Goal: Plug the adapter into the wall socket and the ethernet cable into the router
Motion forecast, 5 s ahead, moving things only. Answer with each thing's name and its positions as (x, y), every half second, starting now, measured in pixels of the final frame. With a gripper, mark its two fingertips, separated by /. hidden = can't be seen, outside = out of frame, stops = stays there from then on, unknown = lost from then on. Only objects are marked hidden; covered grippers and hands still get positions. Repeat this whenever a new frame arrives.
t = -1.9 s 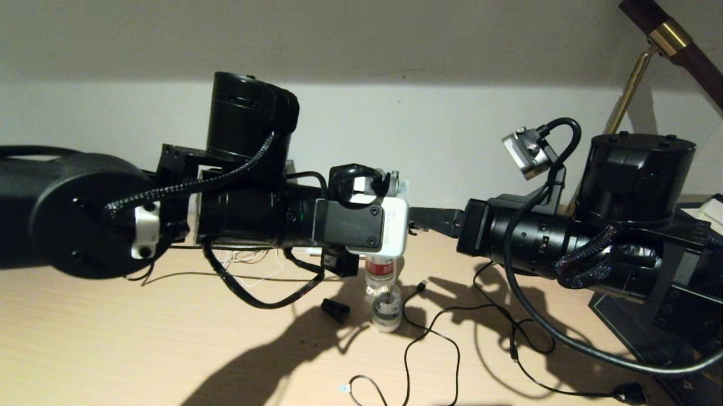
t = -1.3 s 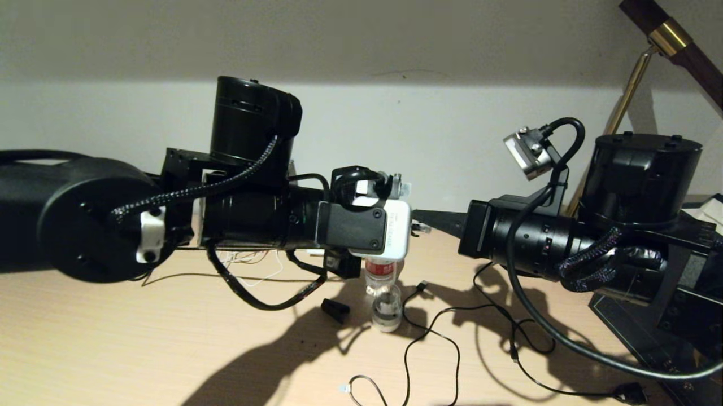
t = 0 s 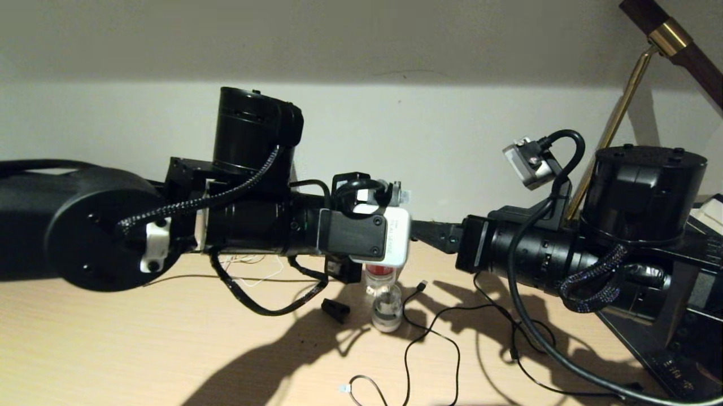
robot's left gripper: (403, 222)/(403, 226) (400, 221)/(400, 225) (400, 218)/(400, 222) (403, 222)/(403, 226) (403, 222)/(403, 226) (404, 225)/(404, 228) (404, 223)/(404, 227) (404, 224)/(404, 227) (404, 224)/(404, 227) (405, 221)/(405, 228) (407, 192)/(406, 244)
robot's right gripper: (402, 220)/(435, 223) (397, 227)/(436, 228) (408, 231)/(425, 231) (417, 232)/(418, 232) (418, 230)/(420, 230) (414, 229)/(424, 229) (403, 219)/(433, 221) (409, 223)/(427, 224) (415, 225)/(419, 225) stops

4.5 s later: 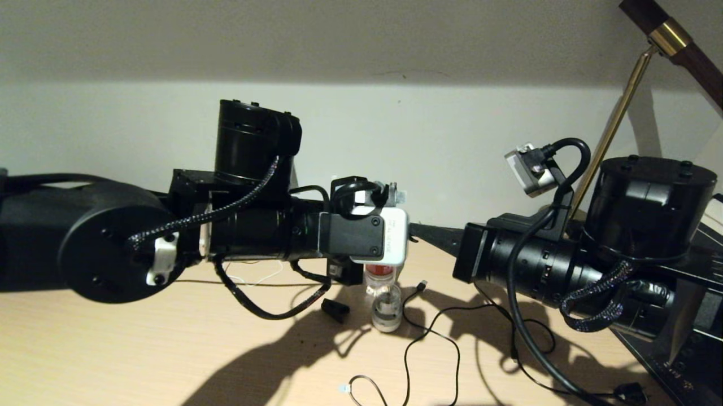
black ethernet cable: (413, 238) (413, 238) (370, 217) (334, 183) (343, 161) (351, 153) (358, 147) (364, 145) stops
robot's left gripper: (405, 222)/(405, 227) (407, 194)/(407, 244) (357, 169)/(365, 242) (334, 111)/(355, 204) (341, 107)/(365, 206) (377, 83)/(399, 189) (384, 84)/(406, 185) (390, 69)/(412, 169) (394, 76)/(415, 174) (401, 77)/(422, 177) (408, 96)/(422, 165)
robot's right gripper: (414, 228)/(418, 228) (414, 230)/(418, 230) (430, 199)/(434, 202) (412, 150)/(414, 156) (430, 126)/(431, 134) (430, 123)/(430, 131) (431, 121)/(430, 129) (428, 122)/(427, 132) (423, 123)/(422, 132) stops

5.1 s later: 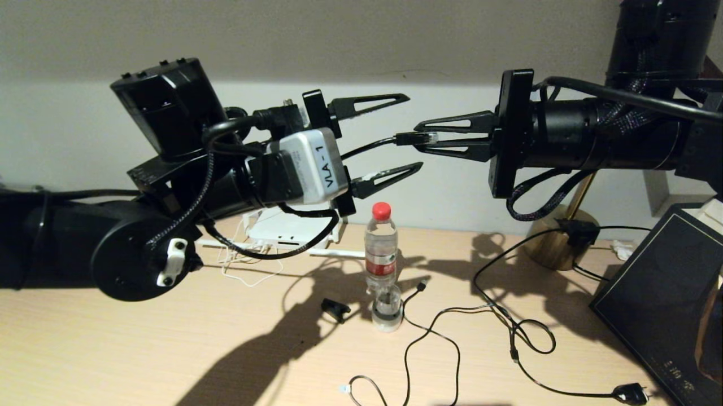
black ethernet cable: (368, 147) (370, 150) (371, 150) (366, 151) (352, 153) (338, 154) (351, 149) (355, 151) (358, 151) (357, 153) (347, 155)
robot's left gripper: (410, 101)/(422, 161) (415, 135)/(416, 140) (415, 135)/(416, 140) (414, 137)/(415, 142) (405, 150)/(406, 155) (379, 144)/(381, 148) (389, 134)/(390, 139) (395, 138)/(396, 143) (401, 140)/(402, 143) (397, 127)/(404, 155) (365, 96)/(384, 170)
robot's right gripper: (420, 127)/(420, 137) (420, 128)/(420, 137) (420, 129)/(420, 138) (420, 124)/(420, 143) (430, 94)/(428, 162) (433, 80)/(429, 170) (413, 80)/(413, 179) (404, 106)/(404, 155) (403, 133)/(403, 138) (403, 137)/(403, 142) (412, 135)/(412, 139)

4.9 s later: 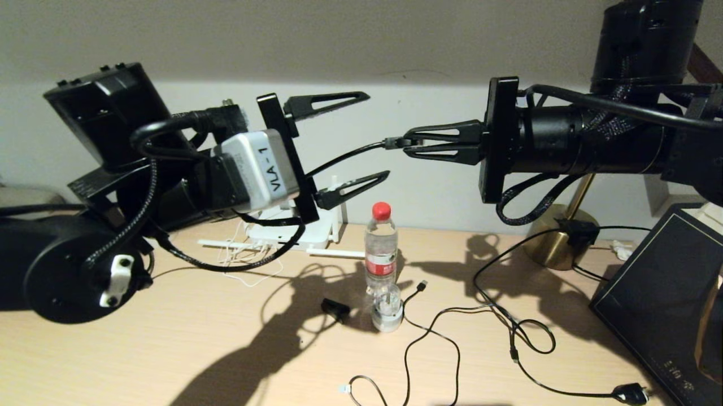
black ethernet cable: (347, 156) (348, 152) (352, 155) (355, 157) (358, 157) (364, 158) (363, 161) stops
robot's left gripper: (369, 101)/(387, 170) (370, 84)/(390, 176) (386, 84)/(405, 187) (388, 88)/(406, 192) (399, 112)/(411, 183) (410, 152)/(411, 155) (410, 152)/(410, 154) (403, 122)/(412, 180) (399, 106)/(413, 193) (402, 120)/(412, 183) (407, 152)/(408, 156)
robot's right gripper: (410, 136)/(410, 141) (422, 128)/(422, 133) (423, 132)/(423, 137) (422, 136)/(422, 141) (421, 137)/(421, 142) (420, 138)/(420, 143) (420, 137)/(420, 142) (420, 141)/(420, 146) (424, 146)/(424, 151) stops

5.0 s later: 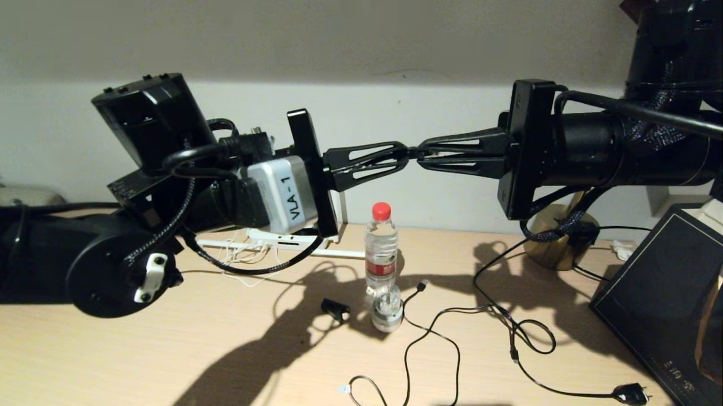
black ethernet cable: (366, 164) (366, 164) (364, 164) (362, 165) (363, 165) (365, 165) (365, 168) (338, 174) (197, 218) (187, 209) (177, 257)
robot's left gripper: (407, 152)/(408, 156) (407, 152)/(408, 156) (404, 136)/(410, 172) (401, 114)/(414, 192) (402, 118)/(413, 191) (408, 155)/(408, 160) (408, 155)/(408, 160) (376, 166)/(378, 170) (285, 146)/(287, 149) (241, 165)/(243, 165) (236, 187)/(238, 187)
robot's right gripper: (424, 146)/(424, 151) (423, 146)/(423, 152) (423, 146)/(423, 151) (423, 148)/(423, 153) (422, 149)/(422, 154) (422, 149)/(422, 154) (422, 149)/(422, 160) (440, 110)/(438, 178) (567, 79)/(556, 149) (678, 209)/(679, 209) outside

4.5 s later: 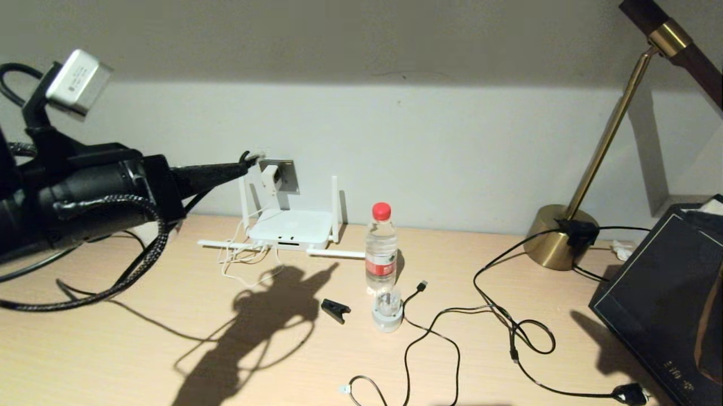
black ethernet cable: (186, 209) (176, 260) (165, 312) (160, 348) (167, 352) (184, 341) (187, 340) (178, 346) (169, 352) (169, 345) (169, 342)
robot's left gripper: (239, 167)/(241, 167) (236, 189)/(238, 188) (240, 225)/(243, 225) (239, 269)/(242, 269) (237, 277)/(240, 277) (244, 265)/(247, 265) (258, 259)/(260, 259) (264, 263)/(266, 263) stops
robot's right gripper: (690, 215)/(690, 216) outside outside outside stops

